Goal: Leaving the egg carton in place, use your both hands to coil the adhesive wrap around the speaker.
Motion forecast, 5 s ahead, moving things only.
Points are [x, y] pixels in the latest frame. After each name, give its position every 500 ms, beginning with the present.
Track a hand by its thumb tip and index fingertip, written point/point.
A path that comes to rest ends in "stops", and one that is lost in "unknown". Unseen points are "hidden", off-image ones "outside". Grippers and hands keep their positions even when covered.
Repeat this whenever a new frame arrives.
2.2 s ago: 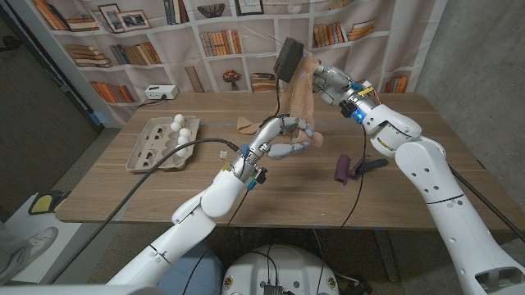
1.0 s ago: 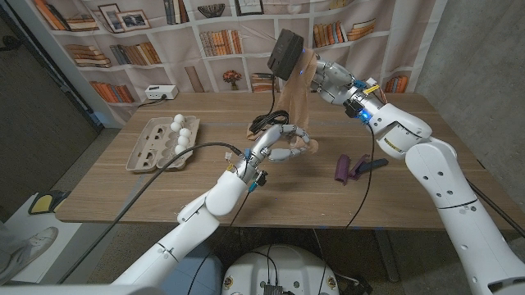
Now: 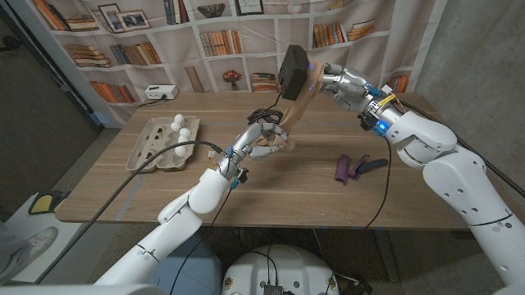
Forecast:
black speaker with cable: [293, 72] [288, 77] [282, 81] [283, 84] [285, 90] [286, 97] [285, 103] [285, 107] [287, 113] [286, 128] [284, 140]
tan adhesive wrap: [299, 109] [294, 109] [291, 110] [290, 112] [287, 116] [284, 118] [281, 120] [280, 121] [280, 122] [280, 127] [277, 138]
left robot hand: [281, 147]/[287, 140] [278, 147]/[284, 140] [279, 148]/[285, 141] [274, 147]/[279, 138] [270, 144]/[274, 136] [264, 141]/[269, 133] [261, 137]/[265, 129] [258, 134]/[262, 125] [253, 133]/[258, 122] [249, 128]/[253, 117] [248, 124]/[255, 112]
right robot hand: [310, 84]/[311, 69] [306, 88]/[306, 71] [301, 90]/[301, 73] [303, 93]/[303, 75] [305, 100]/[304, 84] [306, 106]/[305, 90] [305, 111]/[303, 95] [304, 115]/[303, 98] [306, 120]/[305, 104] [305, 132]/[304, 117] [303, 142]/[300, 129]

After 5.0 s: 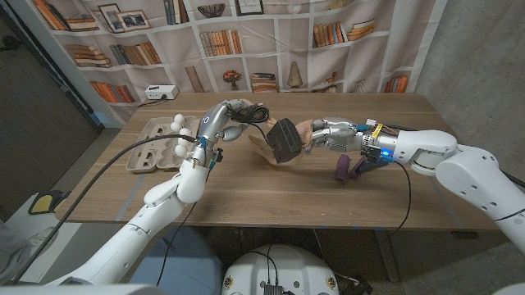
black speaker with cable: [284, 140] [285, 146] [285, 147] [284, 148] [279, 152] [276, 155] stops
left robot hand: [248, 124]/[255, 112] [251, 120]/[257, 113] [252, 119]/[257, 112] [252, 114]/[257, 106] [255, 107]/[258, 98] [259, 104]/[261, 93] [260, 102]/[261, 90] [263, 102]/[263, 89] [268, 104]/[269, 92] [275, 107]/[276, 98] [281, 112]/[284, 103]
right robot hand: [303, 142]/[300, 129] [302, 146]/[299, 133] [301, 147]/[299, 134] [299, 147]/[298, 135] [295, 150]/[293, 138] [293, 152]/[290, 140] stops

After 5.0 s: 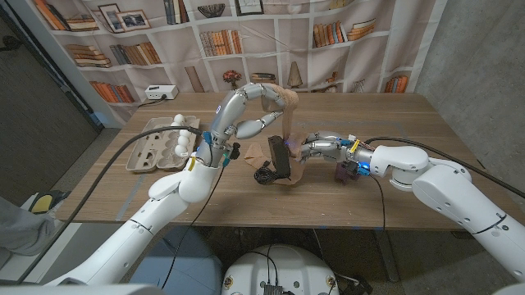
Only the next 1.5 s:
left robot hand: [281, 112]/[284, 103] [289, 118]/[291, 111] [293, 123]/[295, 117] [296, 127]/[298, 122]

